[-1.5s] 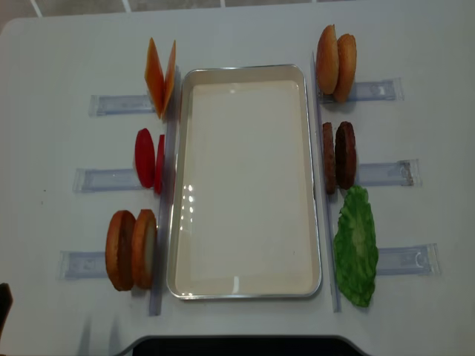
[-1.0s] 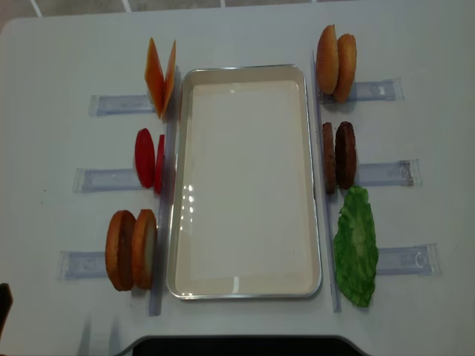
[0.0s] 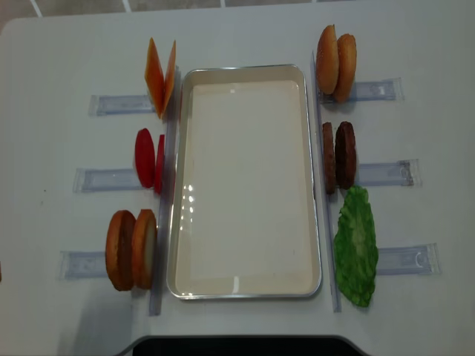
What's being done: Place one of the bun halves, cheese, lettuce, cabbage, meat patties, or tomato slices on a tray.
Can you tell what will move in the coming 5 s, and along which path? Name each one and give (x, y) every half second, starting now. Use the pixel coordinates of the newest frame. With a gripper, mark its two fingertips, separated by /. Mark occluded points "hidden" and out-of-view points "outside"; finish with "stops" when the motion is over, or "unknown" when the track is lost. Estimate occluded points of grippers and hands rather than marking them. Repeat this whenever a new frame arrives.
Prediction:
bun half with pale cut face: (144, 249) (144, 249) (144, 249) (144, 249) (144, 249) (144, 249) (144, 249) (144, 249) (144, 249) (142, 248) (148, 219)
black robot gripper: outside outside (49, 232)/(15, 239) (133, 236)/(96, 237) (151, 231)/(113, 231) (156, 237)/(119, 237) (162, 243)/(126, 242) (163, 248)/(128, 245) (158, 251)/(129, 248) (150, 249)/(129, 246) (150, 219)/(132, 214)

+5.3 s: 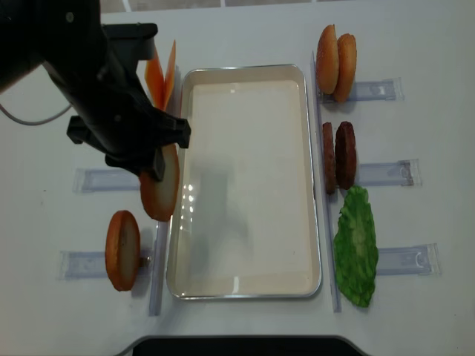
bun half with pale cut face: (160, 181) (193, 191) (222, 197) (233, 193) (239, 203) (235, 210) (235, 209) (232, 213) (230, 217) (229, 220) (229, 220)
black robot gripper: (159, 179)/(142, 175) (190, 190)/(178, 192) (216, 196)/(207, 204) (227, 192)/(218, 200) (234, 199)/(223, 209) (239, 195)/(220, 215) (240, 191)/(220, 213) (232, 197)/(210, 217) (197, 170)/(167, 179) (158, 139)/(121, 135) (99, 138)/(59, 131)

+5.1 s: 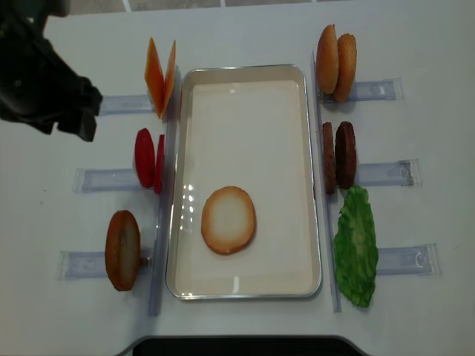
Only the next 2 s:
black robot gripper: (89, 140)/(48, 133) (49, 178)/(23, 185) (41, 217)/(16, 223) (34, 255)/(8, 260) (27, 294)/(0, 297)

